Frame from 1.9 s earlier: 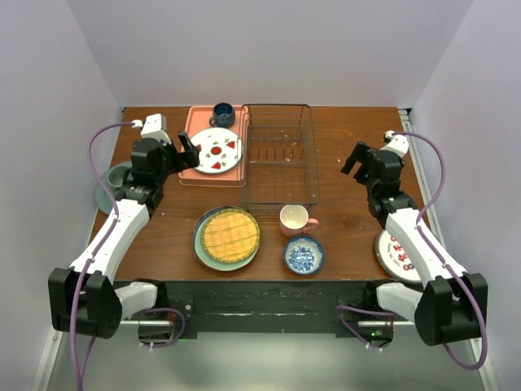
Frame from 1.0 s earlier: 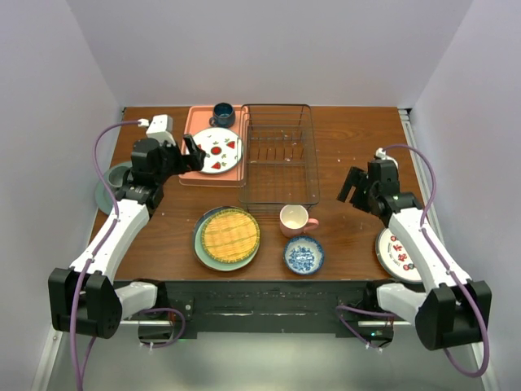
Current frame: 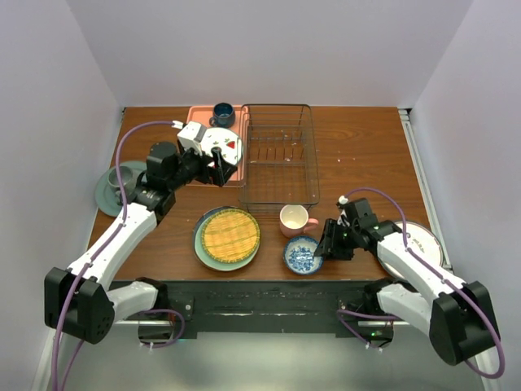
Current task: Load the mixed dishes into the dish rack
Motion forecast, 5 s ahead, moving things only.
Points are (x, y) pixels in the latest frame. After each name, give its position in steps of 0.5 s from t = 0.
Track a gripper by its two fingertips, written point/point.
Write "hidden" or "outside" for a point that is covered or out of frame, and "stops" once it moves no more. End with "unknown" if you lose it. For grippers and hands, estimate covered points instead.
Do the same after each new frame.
blue and white patterned bowl: (304, 256) (309, 250) (312, 221) (298, 181) (295, 170) (295, 169) (294, 167) (294, 166) (297, 165) stops
robot's left gripper: (213, 159)/(236, 167) (219, 158)/(240, 168) (223, 157)/(243, 169) (253, 140)/(270, 160) (289, 160)/(302, 186) (295, 164)/(304, 188) (299, 184)/(299, 184) (297, 181)/(297, 181) (289, 148)/(289, 148) (306, 158)/(306, 158) (303, 155)/(303, 155)
robot's right gripper: (315, 254)/(325, 257) (323, 255)/(323, 255) (329, 229)/(329, 229) (315, 182)/(315, 182) (309, 168)/(310, 168) (309, 170)/(309, 170) (306, 170)/(306, 170) (294, 158)/(314, 161) (332, 130)/(353, 141) (331, 139)/(352, 150) (331, 144)/(352, 155)

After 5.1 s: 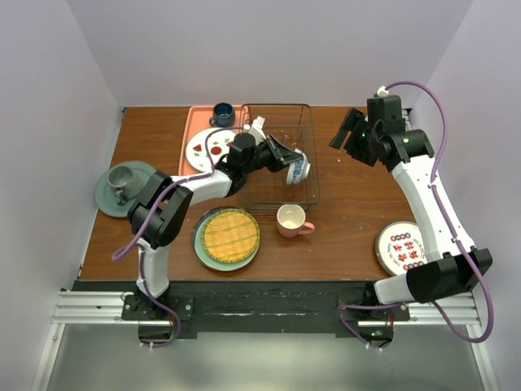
blue and white patterned bowl: (298, 167) (297, 169) (294, 171) (289, 174) (279, 179) (270, 181) (268, 182) (266, 180) (262, 176) (262, 176) hidden
robot's left gripper: (301, 156)/(301, 156) (301, 157)/(301, 156) (294, 160)/(295, 159) (284, 167)/(287, 162) (265, 176)/(278, 165) (253, 171)/(270, 162) (232, 139)/(256, 134) (215, 147)/(244, 148) (237, 161)/(262, 168) (267, 188)/(285, 200) (273, 201)/(289, 212)
robot's right gripper: (332, 144)/(353, 155) (332, 146)/(352, 156) (331, 151)/(352, 161) (330, 153)/(350, 163) (328, 155)/(348, 164) (326, 154)/(346, 164) (286, 166)/(299, 169) (280, 182)/(285, 183) (277, 182)/(285, 183) (292, 156)/(312, 159) (322, 147)/(343, 154)

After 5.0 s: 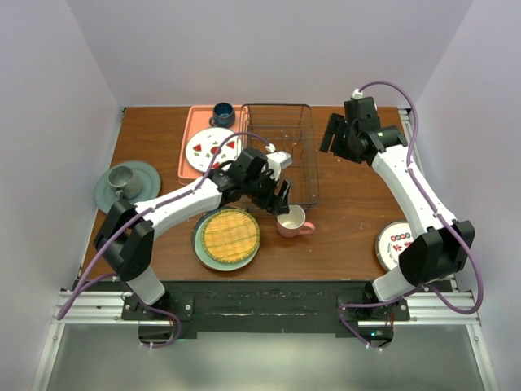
pink mug: (292, 221) (292, 221) (292, 221) (291, 223) (288, 231) (287, 197) (288, 135) (292, 110) (297, 108) stops
robot's left gripper: (273, 201)/(289, 211) (271, 198)/(288, 208) (270, 213)/(286, 221) (276, 214)/(288, 219) (278, 221)/(278, 221) (282, 203)/(282, 203) (274, 120)/(274, 120) (274, 92)/(274, 92) (279, 87)/(279, 87) (282, 88)/(282, 88) (280, 79)/(283, 93)
robot's right gripper: (322, 149)/(343, 155) (323, 155)/(344, 161) (325, 161)/(345, 168) (326, 165)/(347, 173) (327, 165)/(348, 172) (323, 154)/(350, 164) (307, 113)/(326, 124) (301, 95)/(305, 99) (304, 100)/(298, 101) (298, 103)/(291, 104) (291, 106)/(287, 108)

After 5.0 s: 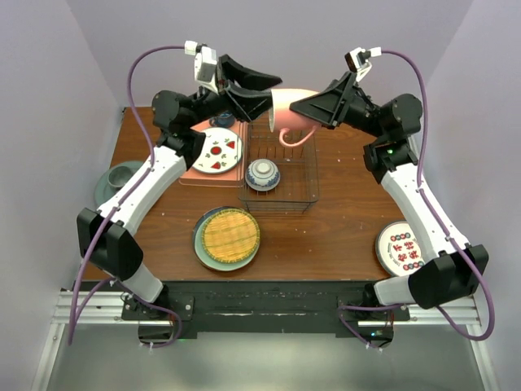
pink mug: (297, 112) (300, 99) (284, 155) (294, 171) (292, 181) stops
robot's left gripper: (280, 79)/(283, 93) (232, 75)/(255, 95) (202, 107)/(232, 115) (199, 118)/(229, 125) (201, 125)/(230, 132) (203, 127)/(232, 135) (200, 127)/(230, 134) (199, 128)/(229, 134) (195, 160)/(223, 165) (192, 208)/(217, 209) (197, 220)/(219, 221)
robot's right gripper: (291, 106)/(287, 108) (291, 92)/(302, 97) (272, 152)/(296, 150) (284, 167)/(308, 163) (281, 180)/(303, 175) (283, 182)/(305, 177) (283, 183)/(308, 178) (281, 171)/(308, 167) (268, 148)/(296, 144) (250, 199)/(269, 193) (247, 228)/(267, 221)

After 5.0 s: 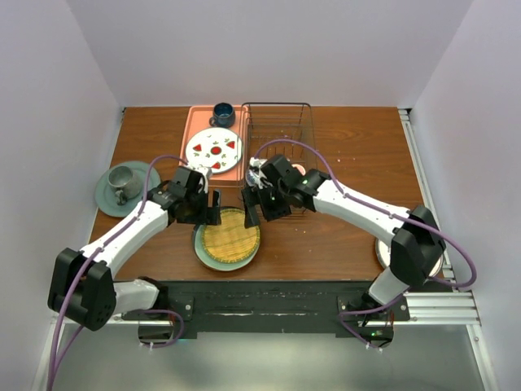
yellow woven plate: (230, 235) (231, 236) (236, 239) (238, 238) (246, 224) (253, 176) (278, 134) (300, 121) (303, 118) (301, 122) (299, 123)
robot's left gripper: (197, 220)/(219, 221) (201, 231)/(221, 230) (207, 237)/(216, 237) (205, 236)/(220, 235) (204, 209)/(227, 209) (204, 173)/(229, 175) (209, 149)/(235, 150) (211, 149)/(237, 150) (211, 153)/(236, 154) stops
robot's right gripper: (246, 226)/(267, 219) (243, 232)/(261, 229) (253, 236)/(263, 235) (259, 232)/(260, 232) (259, 224)/(259, 224) (270, 173)/(270, 173) (293, 119)/(293, 119) (316, 112)/(317, 112) (316, 109)/(316, 109) (311, 117)/(311, 117) (307, 120)/(308, 120)

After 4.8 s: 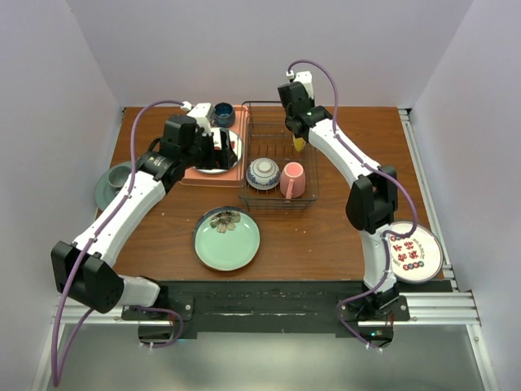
mint green flower plate: (227, 240) (227, 240) (227, 240) (227, 240) (227, 240) (227, 240) (230, 240) (240, 240) (243, 240) (241, 237) (240, 237)
robot's left gripper: (210, 156)/(236, 157) (210, 156)/(236, 157) (208, 156)/(235, 157) (203, 160)/(230, 160) (192, 202)/(219, 199) (191, 228)/(213, 224) (198, 231)/(213, 229) (209, 237)/(218, 235) (214, 239)/(220, 238) (214, 238)/(219, 238) (208, 236)/(221, 235)
robot's right gripper: (308, 119)/(309, 119) (302, 123)/(311, 122) (296, 128)/(317, 126) (292, 109)/(316, 109) (262, 184)/(281, 179) (261, 210)/(277, 206) (264, 218)/(276, 216) (264, 235)/(276, 232) (261, 241)/(273, 239) (261, 232)/(261, 232) (258, 232)/(258, 232)

